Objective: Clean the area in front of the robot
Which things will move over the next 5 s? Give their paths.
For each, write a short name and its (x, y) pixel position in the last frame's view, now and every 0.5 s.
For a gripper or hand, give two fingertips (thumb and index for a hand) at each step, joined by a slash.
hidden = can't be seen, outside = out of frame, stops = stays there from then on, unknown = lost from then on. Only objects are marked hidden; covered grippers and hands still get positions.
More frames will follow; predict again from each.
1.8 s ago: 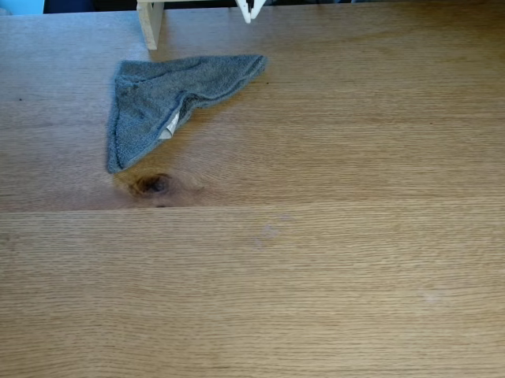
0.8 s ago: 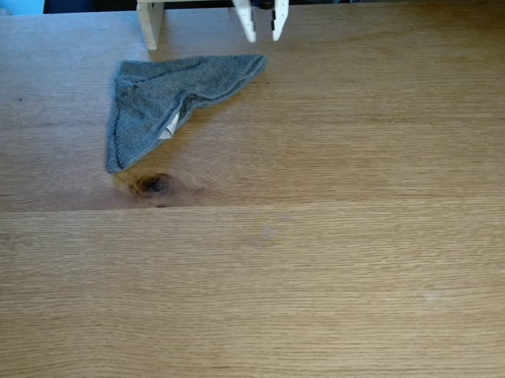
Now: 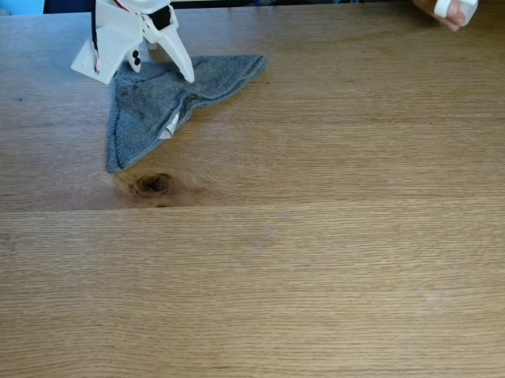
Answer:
grey cloth: (166, 98) (168, 105) (210, 108) (280, 108) (349, 108) (344, 173) (313, 218) (274, 208) (265, 201) (353, 214) (342, 247)
white robot gripper: (137, 72)/(191, 81) (146, 87)/(177, 89) (185, 89)/(207, 87) (244, 83)/(266, 79) (303, 78)/(326, 71) (298, 147)/(322, 139) (273, 196)/(298, 188) (241, 187)/(266, 182) (235, 181)/(258, 177) (311, 196)/(330, 187) (298, 226)/(320, 218)
human hand: (451, 11)/(461, 22) (472, 27)/(487, 50) outside outside outside outside outside outside outside outside outside

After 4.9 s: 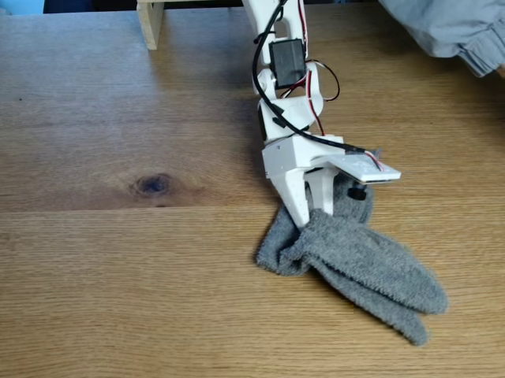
grey cloth: (350, 250) (313, 236) (276, 223) (240, 209) (291, 234) (305, 248) (219, 211) (262, 157) (115, 81) (131, 75) (126, 92)
white robot gripper: (304, 228)/(326, 220) (272, 215)/(296, 209) (241, 202)/(265, 197) (210, 189)/(235, 186) (253, 212)/(279, 206) (263, 225)/(290, 218) (187, 191)/(214, 189) (233, 127)/(257, 123) (88, 60)/(113, 62) (105, 57)/(131, 60) (125, 68)/(155, 77)

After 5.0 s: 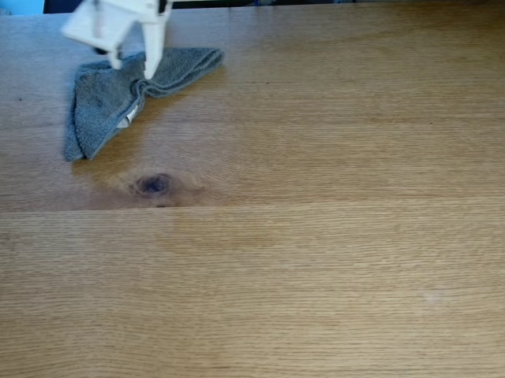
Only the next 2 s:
white robot gripper: (116, 68)/(148, 79) (250, 61)/(256, 57) (255, 47)/(261, 43) (251, 32)/(258, 29) (248, 20)/(255, 17)

